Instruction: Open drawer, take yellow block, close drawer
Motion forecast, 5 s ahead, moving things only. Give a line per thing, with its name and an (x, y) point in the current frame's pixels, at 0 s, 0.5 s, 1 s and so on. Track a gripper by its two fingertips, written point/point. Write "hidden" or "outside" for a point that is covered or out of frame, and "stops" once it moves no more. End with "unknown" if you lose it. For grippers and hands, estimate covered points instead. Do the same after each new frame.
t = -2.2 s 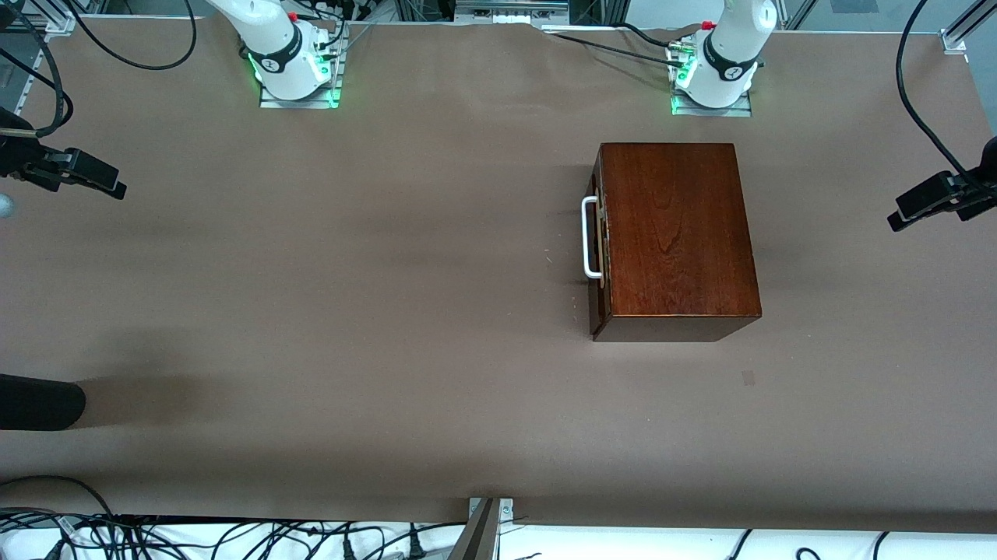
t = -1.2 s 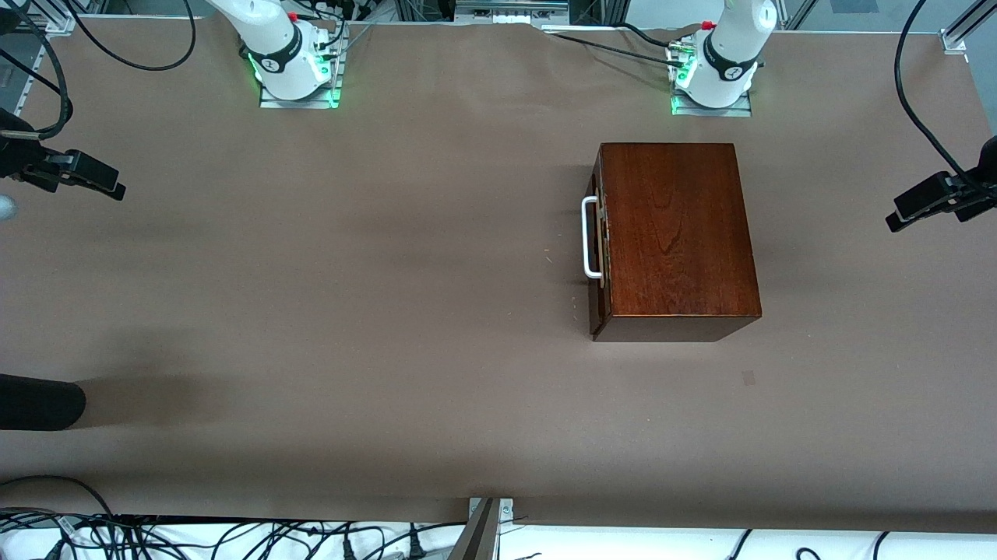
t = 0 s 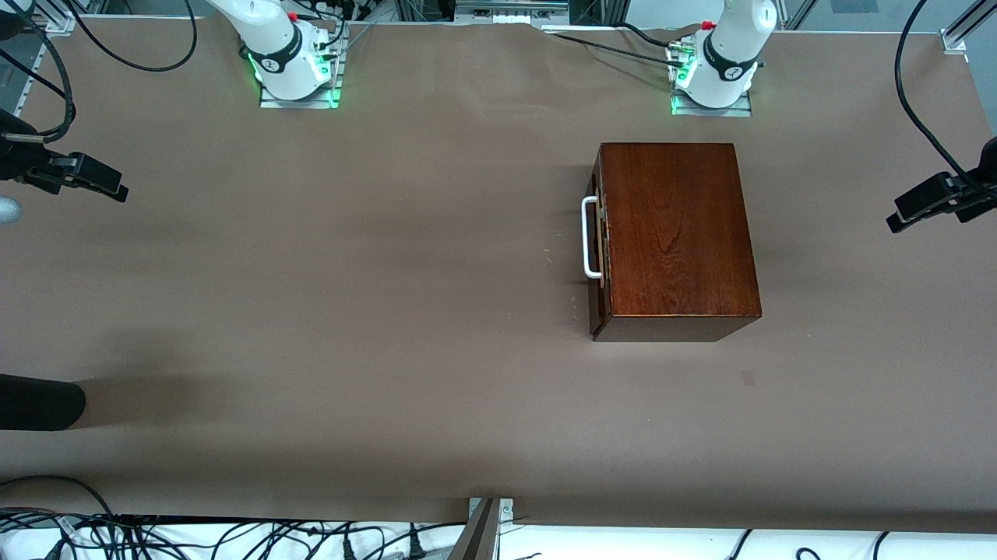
robot's left gripper: (892, 226)/(956, 216) (892, 226)/(956, 216) (892, 226)/(956, 216) (883, 227)/(947, 218) (847, 223)/(912, 219) (807, 216)/(873, 218) (694, 202)/(757, 206) (562, 204)/(618, 205) (519, 208)/(567, 209) (535, 216)/(581, 216) (546, 226)/(591, 225)

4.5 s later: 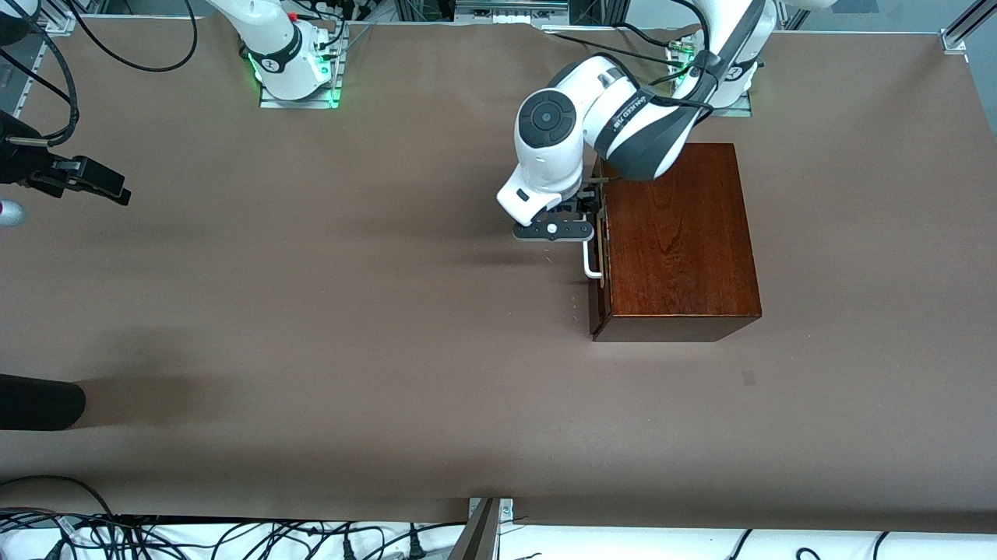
wooden drawer with white handle: (667, 240) (667, 240) (667, 240) (667, 240) (661, 240) (651, 240) (629, 240) (619, 240) (609, 240) (597, 240) (591, 240)
yellow block: hidden hidden hidden hidden hidden (612, 219) (593, 219) (583, 219) (571, 219) (560, 219) (554, 219)
robot's left gripper: (533, 215)/(579, 215) (546, 226)/(591, 225) (545, 232)/(589, 232) (543, 234)/(586, 234) (538, 235)/(582, 235) (526, 228)/(569, 228) (504, 222)/(547, 221) (492, 221)/(534, 221) (487, 221)/(529, 221) (474, 220)/(515, 220) (467, 218)/(509, 219)

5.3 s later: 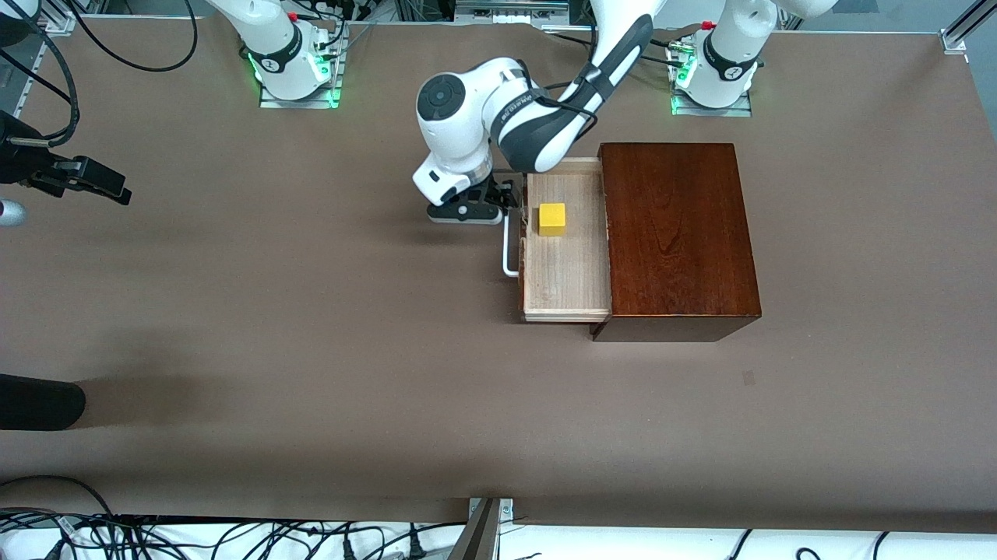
robot's left gripper: (462, 208)/(504, 210) (461, 195)/(504, 196) (482, 173)/(534, 171) (608, 187)/(669, 185) (754, 188)/(820, 191) (796, 199)/(858, 204) (804, 200)/(865, 203) (825, 205)/(886, 205) (846, 207)/(909, 205) stops
robot's right gripper: (65, 191)/(126, 199) (65, 190)/(125, 198) (69, 190)/(131, 196) (114, 182)/(173, 197) (236, 154)/(282, 184) (390, 151)/(418, 192) (495, 146)/(506, 190) (537, 159)/(540, 202) (548, 178)/(549, 218) (547, 195)/(547, 235) (548, 198)/(548, 236)

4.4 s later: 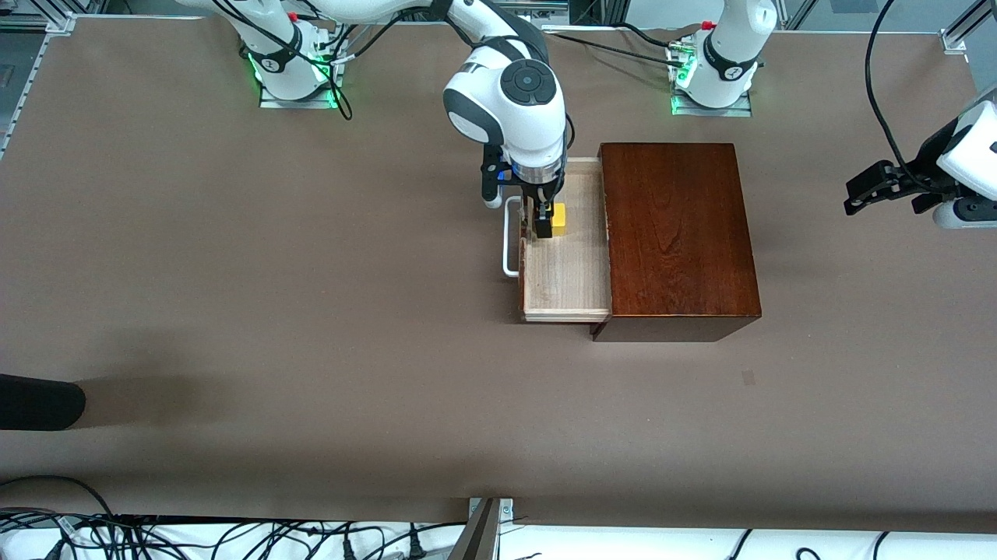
yellow block: (551, 219) (552, 219) (553, 219) (534, 200) (428, 210) (294, 225) (236, 250) (240, 257) (252, 260) (265, 262) (268, 263)
robot's left gripper: (849, 209)/(912, 207) (850, 211)/(914, 209) (850, 211)/(914, 209) (847, 213)/(911, 211) (829, 225)/(889, 225) (770, 237)/(827, 233) (641, 208)/(693, 187) (567, 195)/(610, 163) (502, 191)/(534, 154) (482, 204)/(491, 192) (487, 216)/(488, 216)
robot's right gripper: (546, 194)/(546, 234) (548, 196)/(549, 235) (550, 211)/(550, 233) (536, 189)/(539, 216) (426, 198)/(443, 223) (274, 222)/(300, 239) (213, 251)/(240, 258) (245, 263)/(270, 264) (252, 266)/(275, 267) (248, 267)/(279, 269) (237, 274)/(277, 275)

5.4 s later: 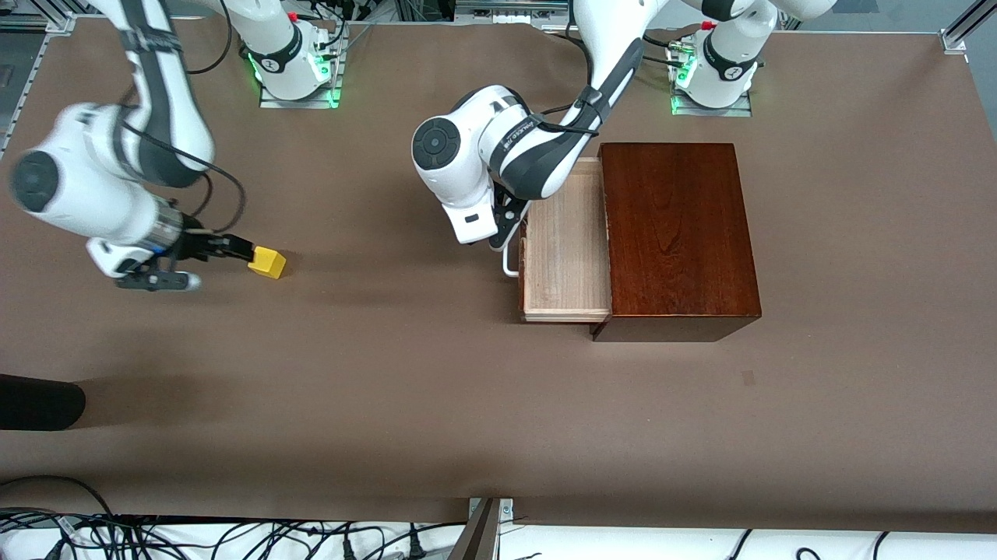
wooden drawer with white handle: (589, 240) (589, 240) (591, 240) (598, 240) (612, 240) (632, 240) (652, 240) (667, 240) stops
robot's left gripper: (490, 227)/(490, 227) (497, 236)/(498, 236) (499, 237)/(499, 236) (507, 240)/(507, 240) (518, 240)/(518, 239) (562, 241)/(562, 240) (576, 240)/(576, 240) (576, 227)/(576, 227) (572, 220)/(595, 195) (636, 203)/(691, 171) (760, 203)/(826, 191)
robot's right gripper: (204, 255)/(247, 256) (148, 228)/(197, 228) (101, 196)/(157, 198) (92, 188)/(151, 192) (78, 185)/(137, 191) (70, 186)/(130, 192) stops

